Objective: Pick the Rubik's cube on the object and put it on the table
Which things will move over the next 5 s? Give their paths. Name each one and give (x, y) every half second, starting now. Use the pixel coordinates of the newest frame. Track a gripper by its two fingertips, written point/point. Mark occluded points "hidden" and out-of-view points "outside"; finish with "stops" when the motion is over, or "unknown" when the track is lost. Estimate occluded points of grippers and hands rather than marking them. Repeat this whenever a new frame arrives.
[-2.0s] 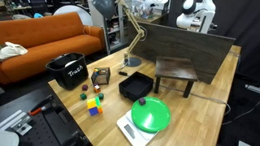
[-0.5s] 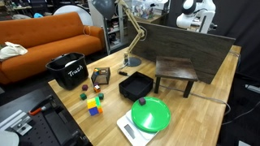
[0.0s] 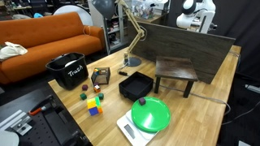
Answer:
gripper: outside/(65, 1) (71, 7)/(57, 10) (72, 7)/(58, 10) (74, 25)/(60, 23) (72, 37)/(60, 31) (72, 37)/(60, 31) (82, 48)/(72, 42) (85, 52)/(75, 46) (85, 52)/(75, 46) (88, 52)/(80, 47) (96, 54)/(89, 50)

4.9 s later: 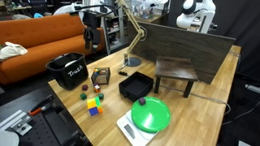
gripper: (94, 53)/(88, 49) (97, 55)/(90, 51) (101, 53)/(95, 49) (108, 55)/(101, 51) (107, 57)/(100, 53) (105, 57)/(98, 53) (100, 64)/(93, 60) (101, 68)/(94, 64) (99, 73)/(93, 68) (98, 74)/(93, 70) (97, 74)/(95, 72)

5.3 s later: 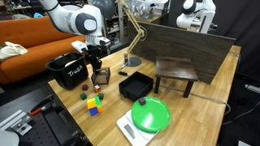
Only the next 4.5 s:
small Rubik's cube: (97, 72) (98, 69) (94, 74) (88, 81) (90, 80) (95, 78) (102, 76) (109, 77) (111, 81) (108, 85)
gripper: (97, 74)/(95, 72) (100, 68)/(98, 67) (89, 79)/(90, 77) (85, 84)/(86, 81) (84, 84)/(86, 81) (92, 79)/(95, 77) (99, 77)/(102, 74) (107, 78)/(110, 76) (107, 81)/(111, 79) (105, 82)/(110, 80)

